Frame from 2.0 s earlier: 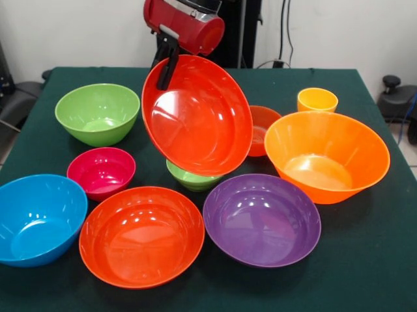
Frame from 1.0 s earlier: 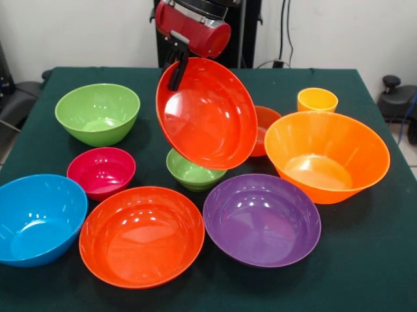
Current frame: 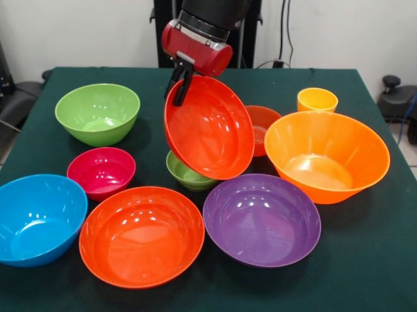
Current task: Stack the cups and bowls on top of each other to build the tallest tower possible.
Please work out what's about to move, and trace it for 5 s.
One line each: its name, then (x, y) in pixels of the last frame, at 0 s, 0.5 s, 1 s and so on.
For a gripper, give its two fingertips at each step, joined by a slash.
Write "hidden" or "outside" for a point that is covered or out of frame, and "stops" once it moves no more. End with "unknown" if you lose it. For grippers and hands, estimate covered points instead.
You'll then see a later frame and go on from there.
red-orange shallow bowl: (209, 127) (207, 129) (207, 129) (205, 131) (203, 140) (203, 144) (203, 146) (206, 132) (204, 98) (201, 89) (191, 114)
purple shallow bowl: (262, 221) (262, 221) (262, 221) (262, 221) (262, 221) (265, 225) (268, 228) stops
gripper: (174, 105)/(174, 105) (172, 106)/(172, 106) (172, 105)/(172, 105) (169, 108)/(169, 108) (167, 118)/(167, 118) (168, 123)/(168, 123) (169, 126)/(169, 126) (172, 110)/(172, 110) (169, 75)/(169, 75) (172, 62)/(172, 62) (187, 63)/(170, 56)

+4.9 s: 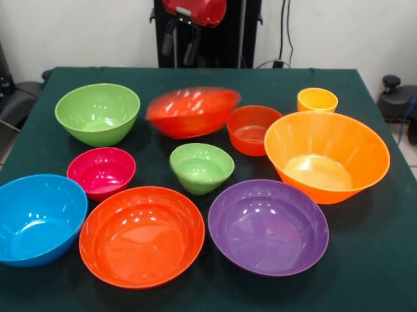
red-orange shallow bowl: (193, 113) (182, 116) stops
gripper: (186, 63)/(170, 56) (188, 61)/(171, 54) (190, 62)/(173, 55) (187, 59)/(171, 51) (166, 57)/(152, 46) (145, 53)/(131, 40) (164, 47)/(148, 35) (159, 44)/(142, 33) (149, 62)/(132, 53) (142, 72)/(126, 62) (138, 72)/(122, 62)

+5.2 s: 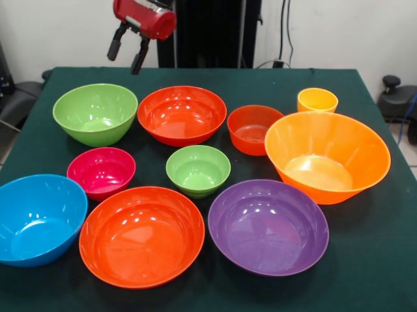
gripper: (130, 74)/(114, 64) (110, 93)/(93, 81) (108, 106)/(91, 94) (113, 109)/(96, 97) (105, 109)/(87, 96) (94, 110)/(76, 97) (93, 114)/(75, 101) (111, 118)/(94, 105) (126, 120)/(109, 106) (131, 123)/(114, 110) (131, 130)/(116, 116)

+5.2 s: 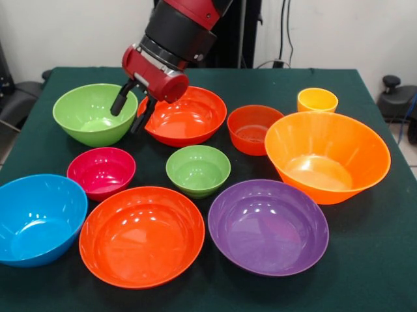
gripper: (133, 132)/(117, 118) (134, 137)/(119, 123) (132, 143)/(116, 129) (103, 140)/(88, 126) (94, 134)/(79, 121) (105, 134)/(90, 121) (120, 134)/(104, 122) (134, 135)/(118, 123) (137, 133)/(120, 122) (148, 133)/(131, 121) (150, 142)/(134, 131)

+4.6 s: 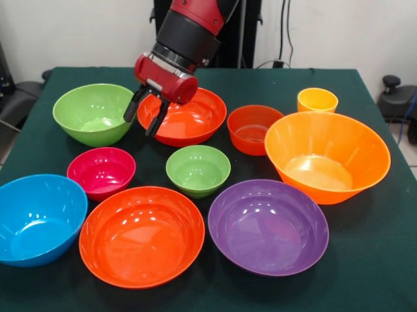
large green bowl: (95, 114) (95, 114) (87, 111) stops
gripper: (148, 134)/(131, 122) (150, 142)/(134, 131) (140, 139)/(125, 128) (127, 113)/(113, 101) (119, 68)/(108, 55) (122, 59)/(110, 45) (126, 59)/(114, 46) (124, 71)/(110, 57) (125, 85)/(111, 72) (128, 94)/(114, 81) (129, 99)/(115, 86)

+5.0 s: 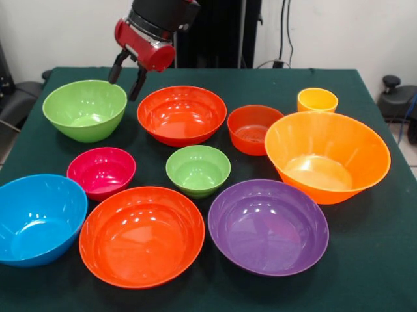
gripper: (128, 100)/(114, 87) (121, 101)/(108, 88) (116, 100)/(103, 87) (117, 110)/(103, 97) (123, 121)/(109, 109) (130, 125)/(116, 112) (131, 125)/(116, 113) (127, 128)/(112, 116) (119, 130)/(104, 119) (122, 135)/(108, 124) (127, 140)/(112, 129)

